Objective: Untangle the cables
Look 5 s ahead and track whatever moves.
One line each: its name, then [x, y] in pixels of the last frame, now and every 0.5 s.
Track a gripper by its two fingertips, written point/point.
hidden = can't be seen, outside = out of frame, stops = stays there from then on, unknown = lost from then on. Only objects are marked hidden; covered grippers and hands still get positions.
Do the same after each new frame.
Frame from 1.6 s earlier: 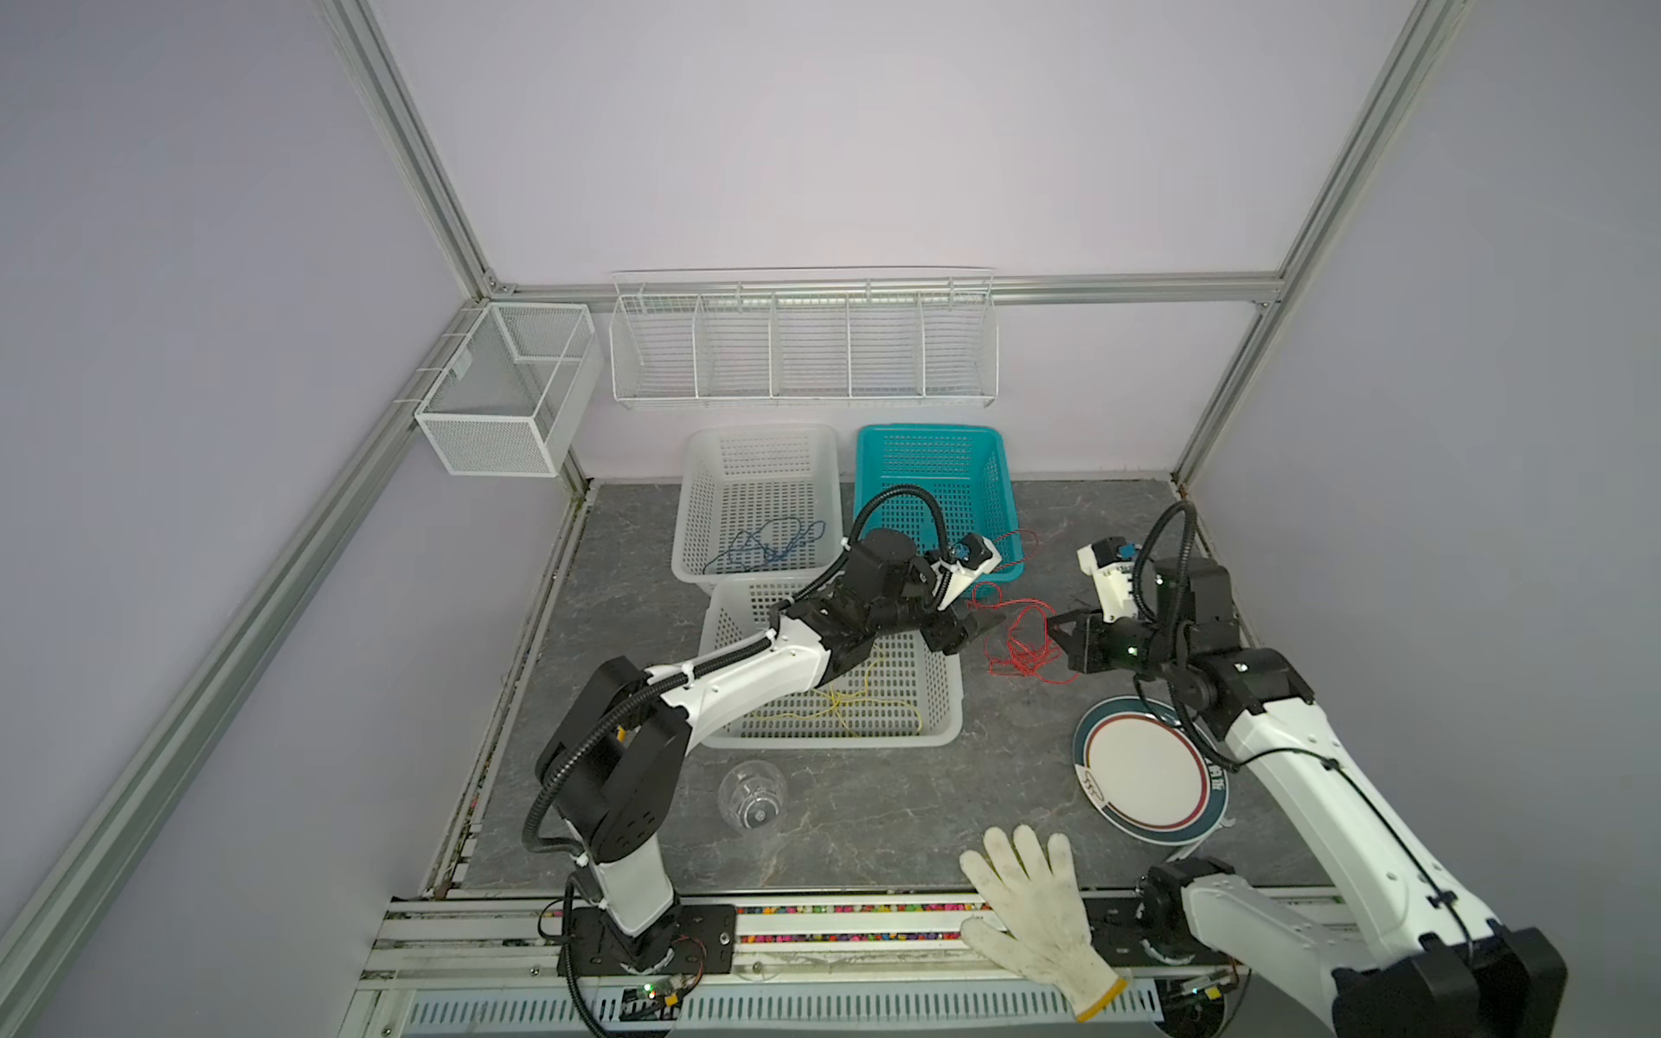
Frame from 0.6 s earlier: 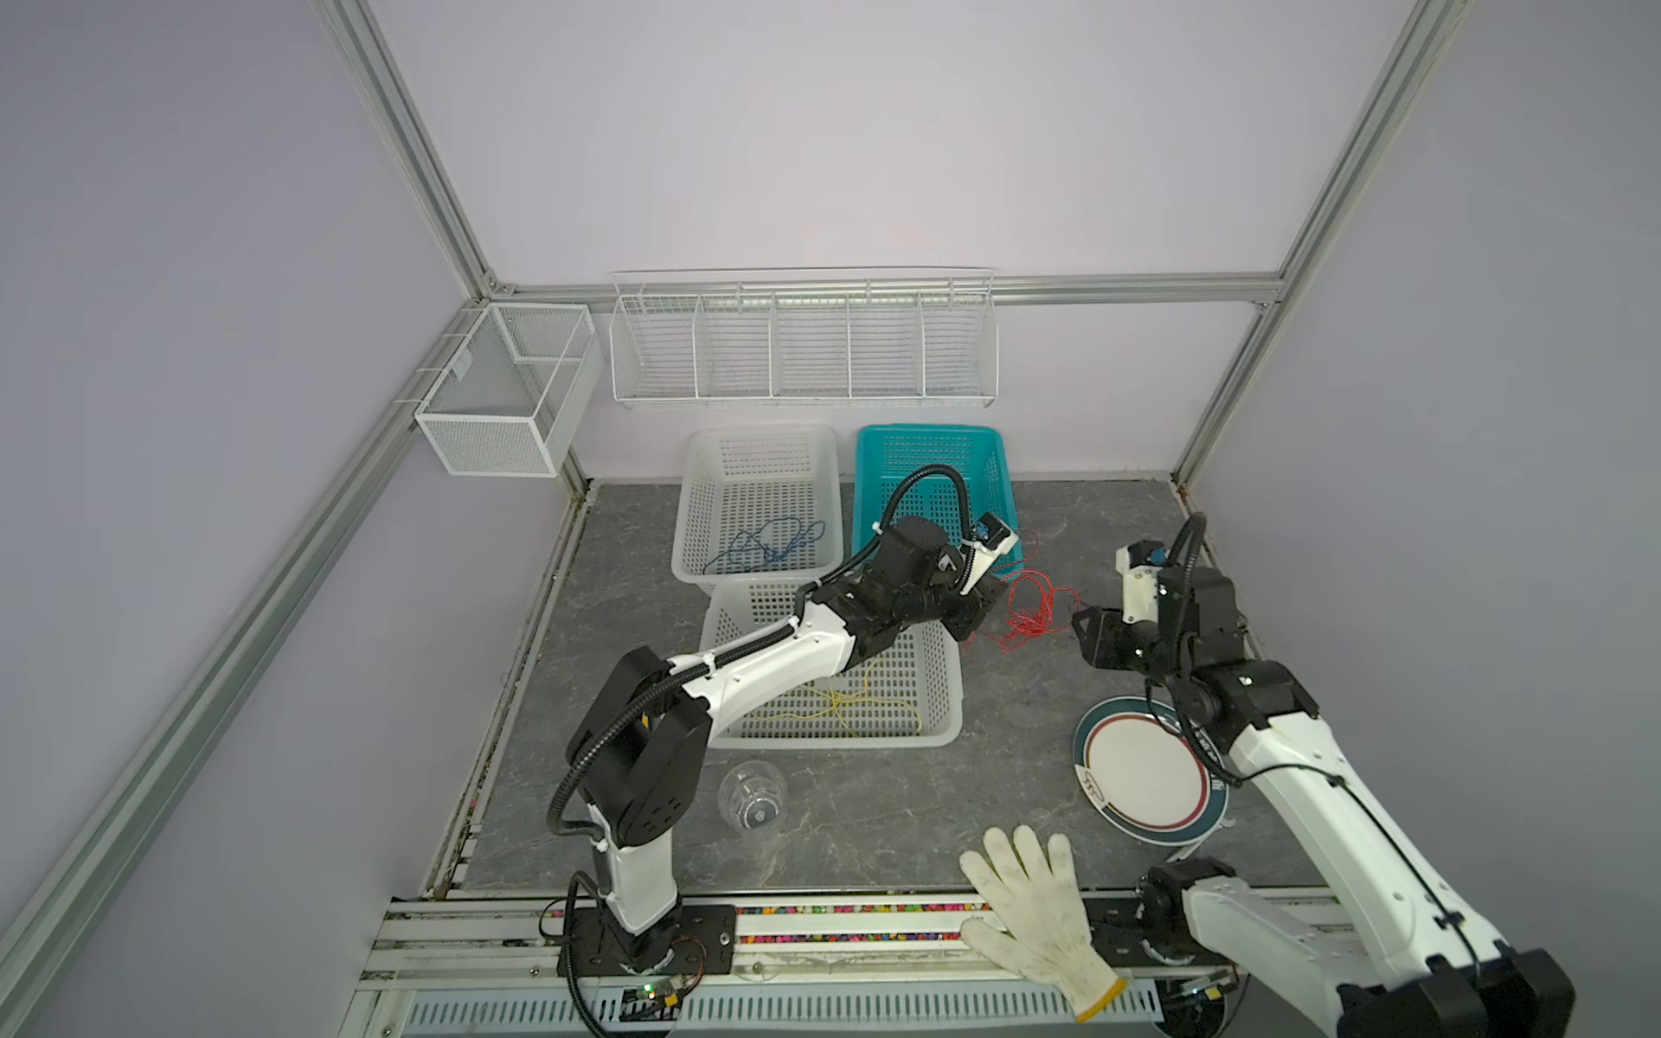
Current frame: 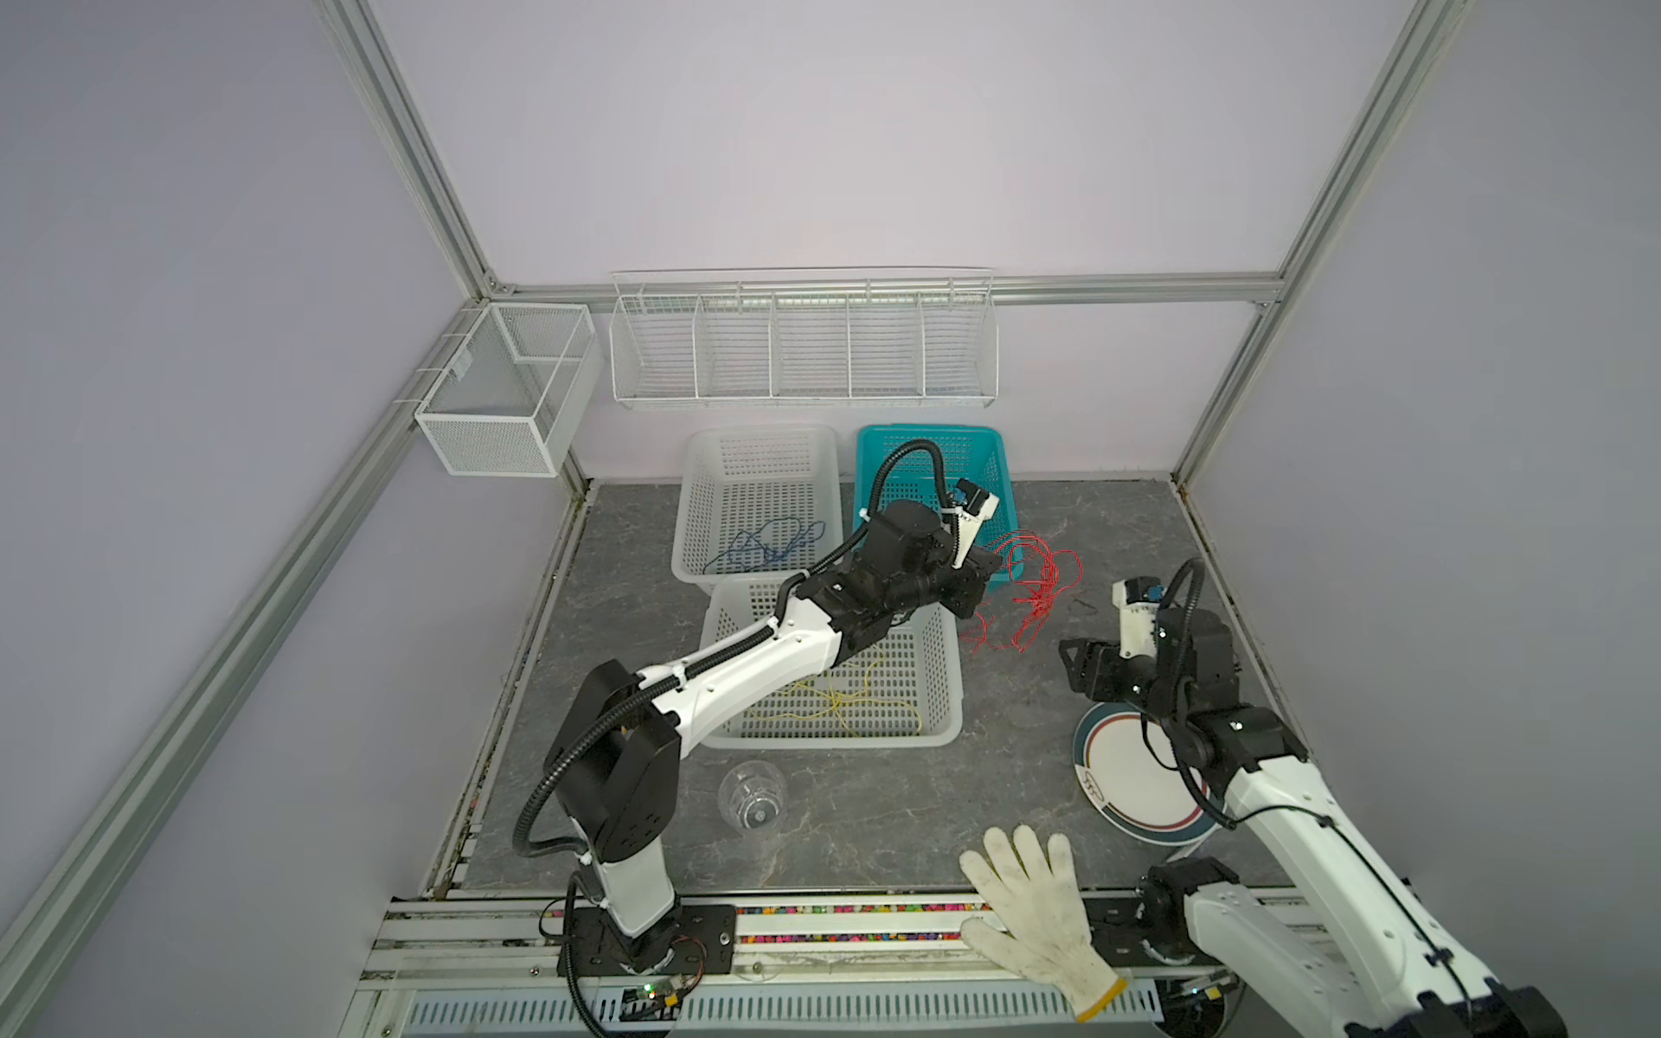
robot's left gripper: [999, 561]/[1000, 562] [1003, 557]/[1005, 558] [1007, 553]/[1009, 554] [1015, 565]/[1017, 567] [991, 569]/[993, 571] [917, 556]/[919, 558] [826, 523]/[828, 523] [787, 523]/[790, 523] [792, 534]/[795, 535] [781, 547]/[784, 548] [947, 568]/[949, 569]
robot's right gripper: [1061, 646]/[1104, 648] [1040, 634]/[1077, 632] [1033, 627]/[1063, 627] [1032, 611]/[1057, 610] [1058, 611]/[1061, 611] [1097, 616]/[1099, 617] [1118, 631]/[1121, 632] [1117, 632]/[1120, 633] [1130, 633]/[1132, 634] [1116, 634]/[1118, 635] [1148, 606]/[1150, 607]

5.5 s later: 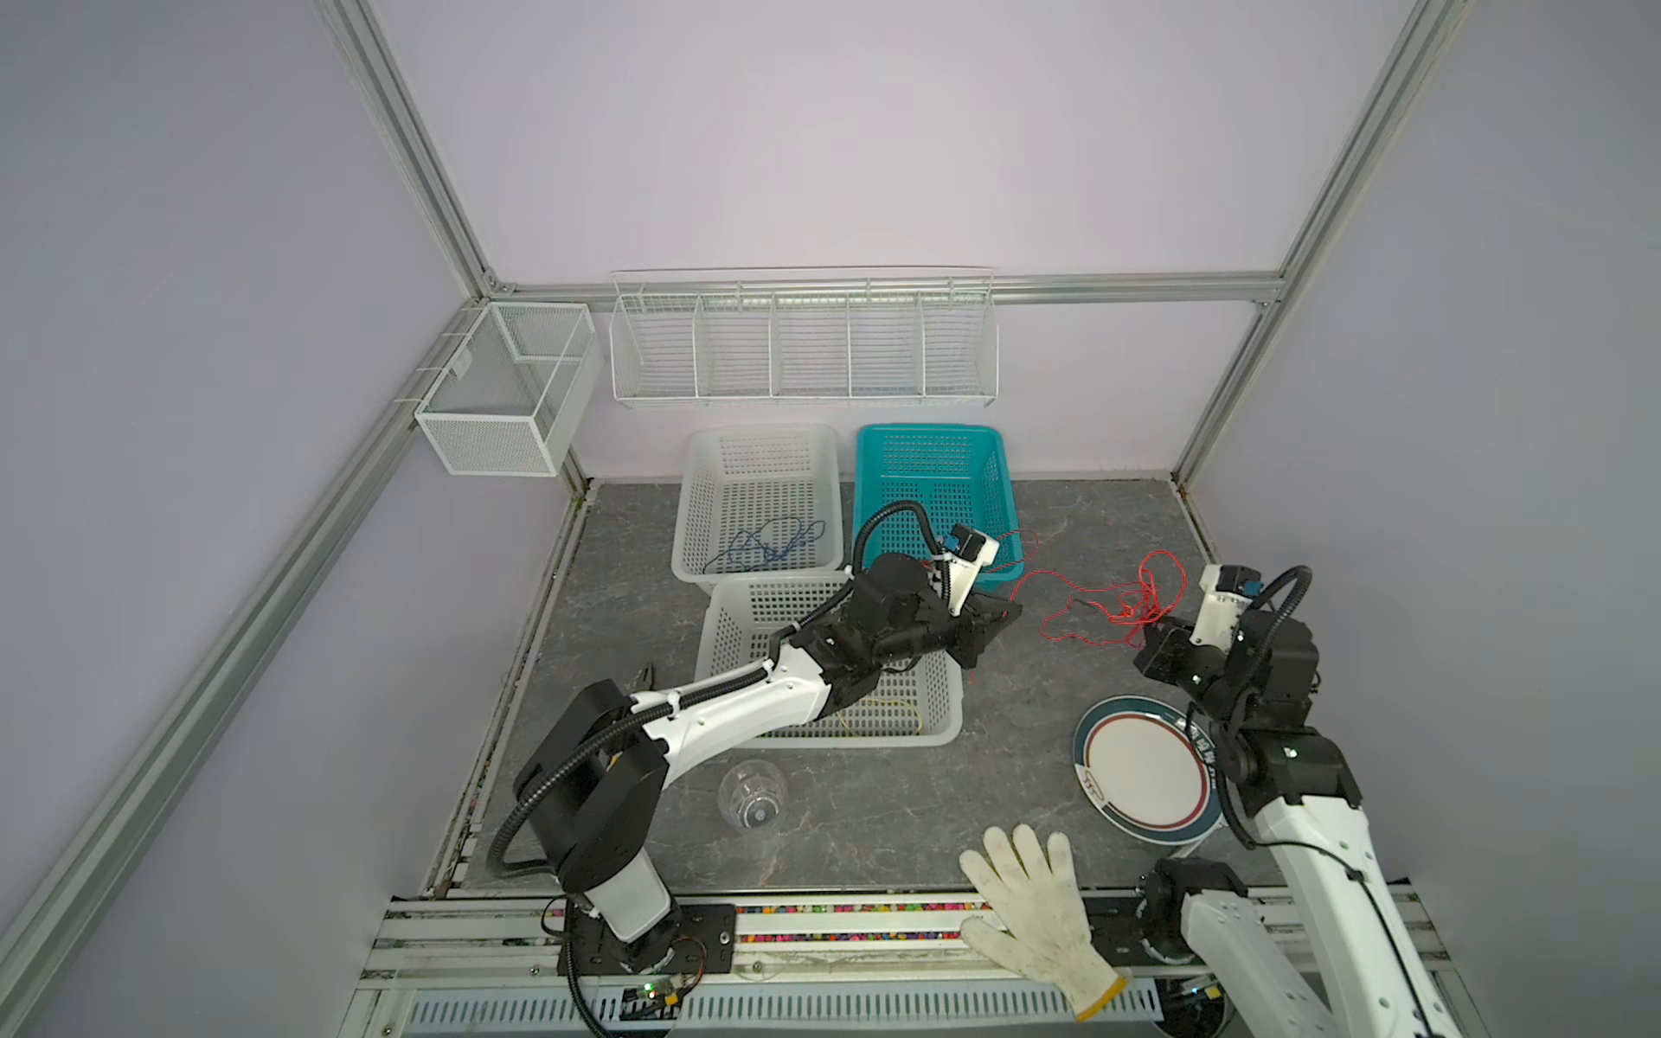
red cable: [1111, 599] [1100, 615] [1090, 597] [1090, 602] [1081, 616] [1074, 636] [1072, 638] [1064, 634] [1055, 622] [1048, 602] [1067, 571]
robot's left gripper: [1015, 608]/[1020, 612] [1000, 611]/[1028, 634] [984, 590]/[1033, 635] [981, 604]/[1027, 655] [939, 571]/[995, 617] [961, 554]/[1015, 607] [1006, 551]/[1047, 609] [1037, 553]/[1060, 586] [1055, 570]/[1056, 572] [1014, 550]/[1016, 552] [970, 534]/[972, 535]
robot's right gripper: [1145, 617]/[1148, 618] [1137, 618]/[1140, 619] [1121, 615]/[1123, 616] [1116, 607]/[1119, 607] [1099, 598]/[1101, 598] [1078, 598]/[1080, 597] [1070, 601]/[1071, 600] [1066, 602]/[1067, 601] [1065, 601]/[1067, 600] [1090, 594]/[1092, 593] [1133, 597]/[1136, 597]

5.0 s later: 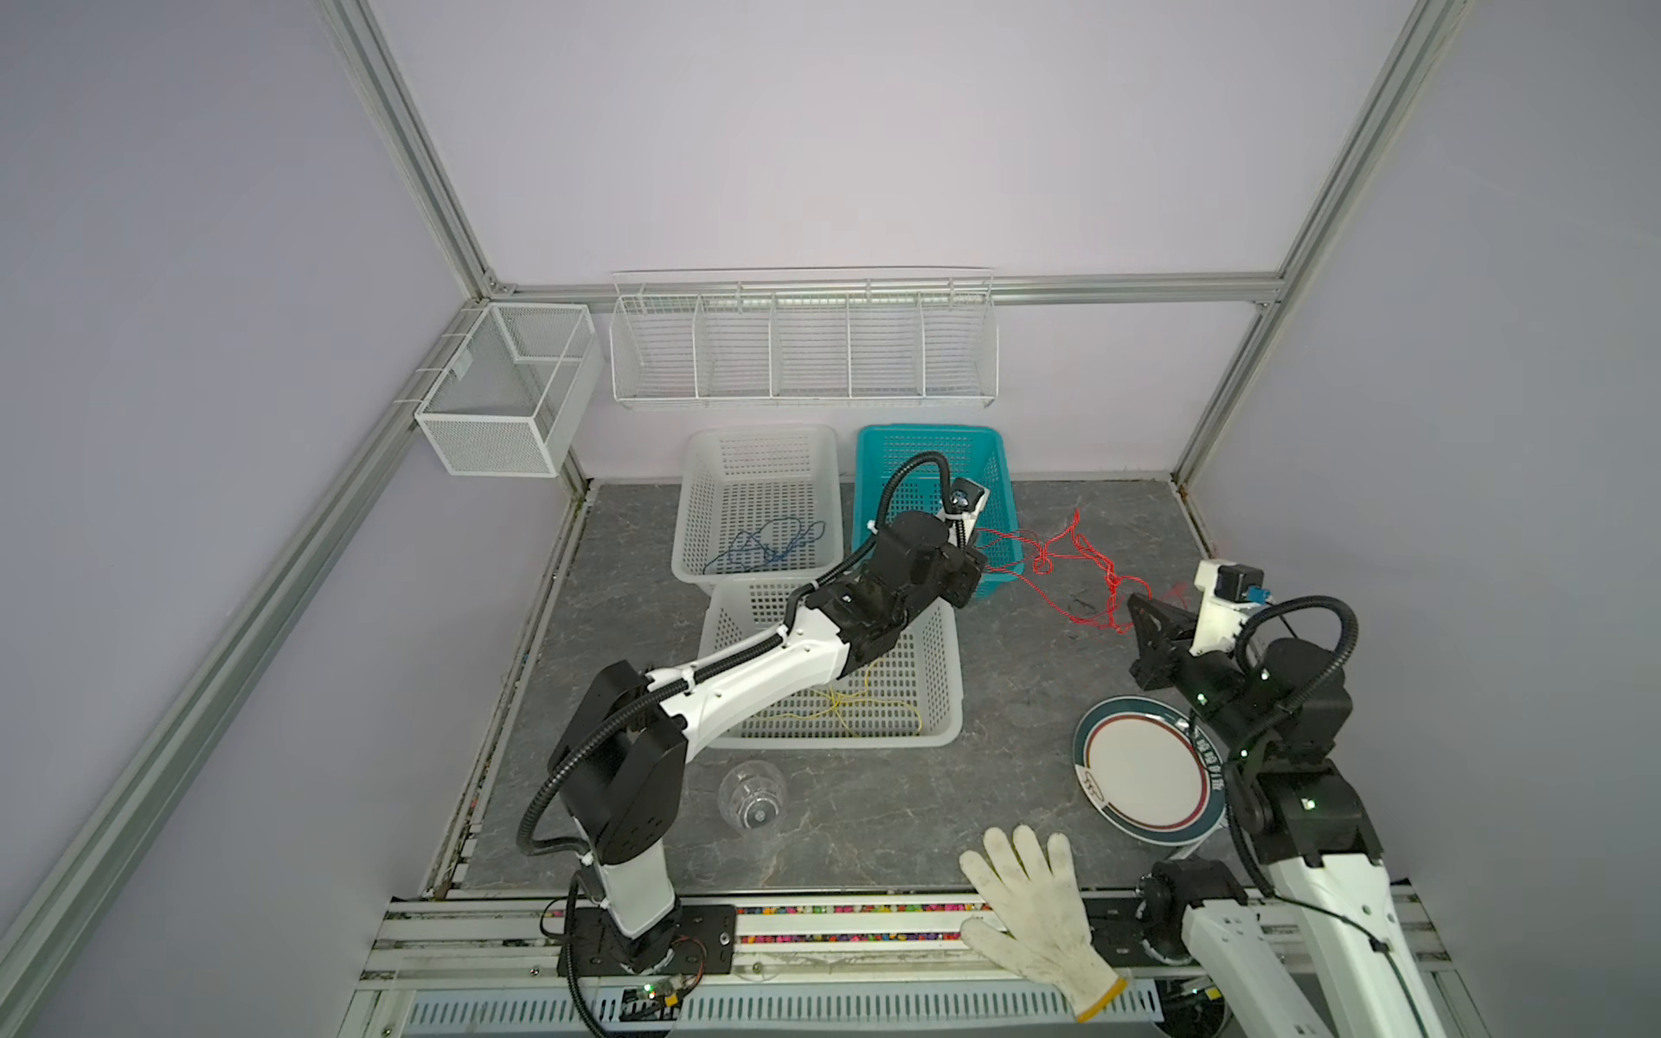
red cable: [1067, 571] [1051, 573] [1048, 572] [1045, 570] [1039, 568] [1020, 566] [1019, 553] [1024, 542] [1043, 558] [1047, 562] [1033, 551]
robot's left gripper: [970, 534]/[972, 535] [957, 521]/[959, 522] [970, 512]/[973, 513] [933, 507]/[935, 508] [826, 491]/[828, 492] [832, 504]/[834, 504] [823, 502]/[825, 502] [848, 416]/[850, 416] [889, 502]/[891, 503] [873, 511]/[917, 526] [864, 492]/[925, 511]
robot's right gripper: [1133, 597]/[1136, 597] [1110, 612]/[1112, 612] [1061, 616]/[1063, 614] [1067, 614]/[1069, 613] [1146, 631]/[1149, 632] [1149, 631]/[1152, 632] [1138, 588]/[1141, 588] [1148, 596]/[1151, 597] [1147, 609]/[1150, 610] [1144, 615]/[1148, 616] [1135, 616]/[1138, 617]

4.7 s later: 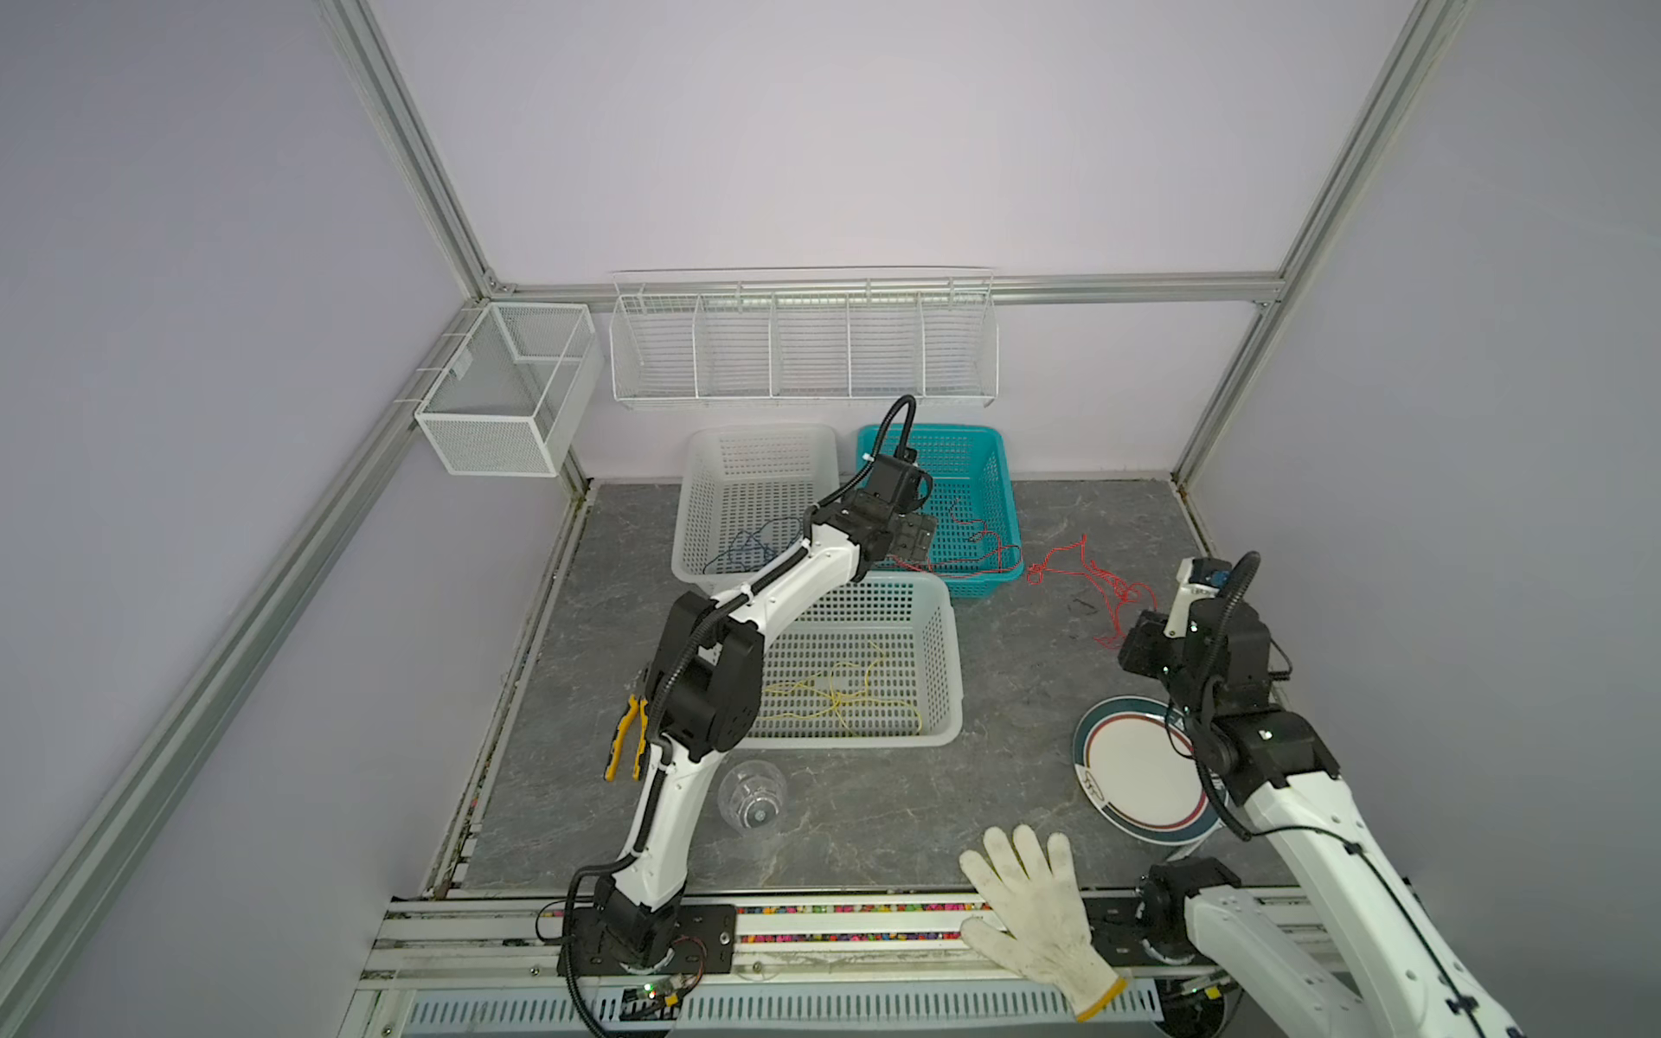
red cable: [1048, 563] [1023, 544] [997, 524] [958, 506] [938, 523] [938, 544] stops
robot's left gripper: [866, 511]/[923, 530] [859, 480]/[923, 499] [826, 542]/[891, 565] [783, 570]/[852, 589] [710, 589]/[785, 591] [677, 610]/[751, 601] [658, 614]/[732, 600] [609, 641]/[678, 611] [603, 641]/[672, 616] [611, 619]/[678, 599] [611, 616]/[676, 596]
robot's right gripper: [1143, 615]/[1146, 616] [1130, 616]/[1133, 617] [1080, 559]/[1082, 560] [1001, 495]/[1003, 495] [978, 515]/[983, 516] [974, 516]/[1010, 522] [1002, 525]/[1055, 530] [1054, 583]/[1114, 589] [1110, 638]/[1171, 650] [1102, 618]/[1162, 627] [1089, 615]/[1146, 619]

